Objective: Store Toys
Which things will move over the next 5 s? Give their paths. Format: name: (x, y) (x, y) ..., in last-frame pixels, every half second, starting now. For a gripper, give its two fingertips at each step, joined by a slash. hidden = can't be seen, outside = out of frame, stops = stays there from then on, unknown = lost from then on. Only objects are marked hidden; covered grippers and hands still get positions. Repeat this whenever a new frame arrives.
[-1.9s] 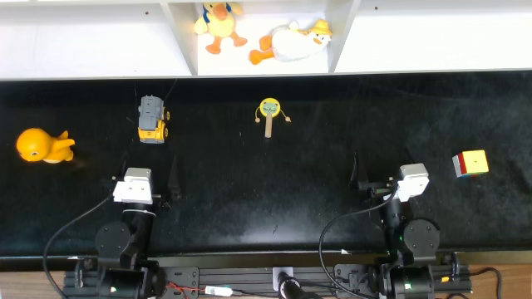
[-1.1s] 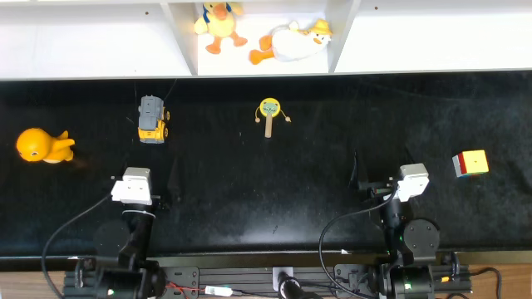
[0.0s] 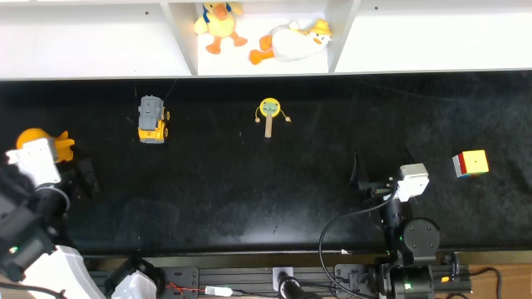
orange dinosaur toy: (44, 146) (44, 146) (44, 146) (44, 146) (46, 144) (48, 140) (29, 86) (32, 74) (37, 58) (41, 52) (46, 47)
robot's left gripper: (46, 172)/(91, 159) (26, 164)/(76, 159) (8, 163)/(55, 155) (10, 151)/(55, 146) (29, 142)/(40, 141) (35, 131)/(40, 130) (17, 72)/(22, 72) (10, 66)/(17, 65) (24, 51)/(31, 50) (26, 43)/(32, 42) (32, 38)/(40, 37)

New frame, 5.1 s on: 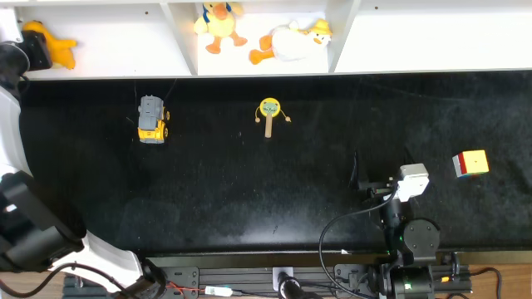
grey and yellow toy truck: (153, 120) (153, 120) (153, 120) (153, 120) (153, 120) (153, 120) (153, 120) (152, 120) (148, 120) (142, 115) (134, 95)
robot's left gripper: (34, 36)/(41, 35) (22, 38)/(55, 32) (29, 55)/(71, 47) (18, 75)/(67, 68) (95, 135)/(138, 130) (124, 123)/(163, 119) (130, 126)/(167, 121) (136, 124)/(162, 121) (138, 124)/(159, 122) (124, 116)/(147, 114) (116, 87)/(139, 85)

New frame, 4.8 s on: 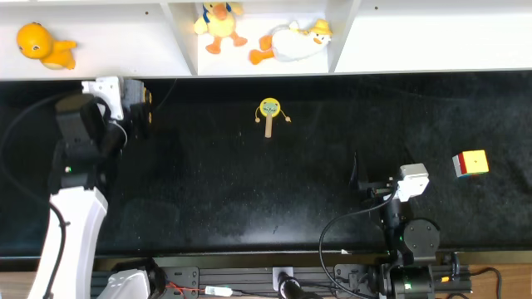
grey and yellow toy truck: (135, 105) (134, 82) (133, 59) (133, 45) stops
robot's left gripper: (119, 104)/(142, 102) (116, 66)/(138, 64) (118, 52)/(140, 50) (114, 48)/(149, 44) (110, 66)/(151, 62) (120, 140)/(165, 140) (134, 150)/(180, 158) stops
robot's right gripper: (358, 151)/(404, 146) (358, 151)/(404, 146) (358, 151)/(404, 146) (358, 151)/(404, 146) (358, 151)/(404, 146) (358, 151)/(404, 146) (358, 151)/(404, 146) (358, 151)/(404, 146) (358, 151)/(404, 146) (358, 151)/(404, 146) (346, 187)/(385, 182)

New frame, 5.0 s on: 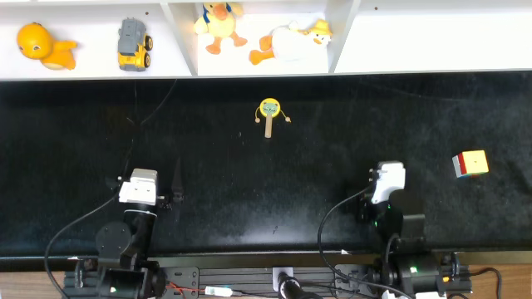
robot's right gripper: (346, 187)/(385, 182) (347, 182)/(388, 177) (340, 148)/(384, 138) (336, 121)/(380, 111) (293, 127)/(334, 114) (251, 129)/(291, 116) (249, 130)/(289, 119) (247, 131)/(285, 121) (248, 125)/(286, 120) (249, 126)/(285, 122) (253, 127)/(278, 124)

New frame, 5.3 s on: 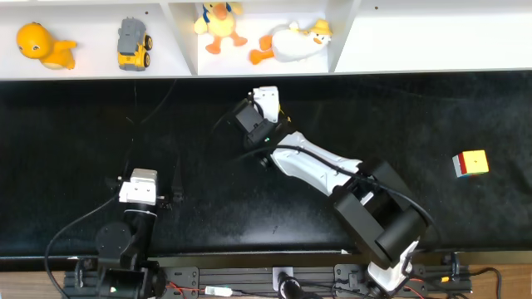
yellow rattle drum with wooden handle: (270, 115) hidden hidden hidden hidden hidden hidden hidden (382, 43) (377, 40) (372, 39)
robot's right gripper: (261, 122)/(277, 121) (267, 121)/(275, 120) (273, 124)/(277, 124) (285, 122)/(289, 122) (330, 110)/(334, 111) (385, 102)/(389, 103) (385, 83)/(389, 83) (378, 56)/(382, 56) (383, 51)/(387, 50) (376, 48)/(380, 48) (374, 47)/(378, 46)

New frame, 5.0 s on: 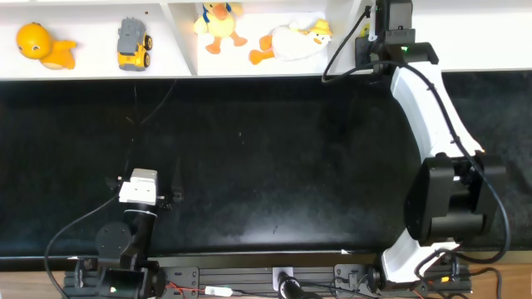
robot's right gripper: (374, 47)/(378, 46) (368, 46)/(384, 44) (367, 50)/(387, 47) (366, 98)/(401, 94) (392, 137)/(440, 137) (427, 179)/(475, 173) (455, 187)/(503, 184) (467, 186)/(512, 184) (463, 173)/(506, 172) (450, 164)/(491, 163) (460, 169)/(483, 170)

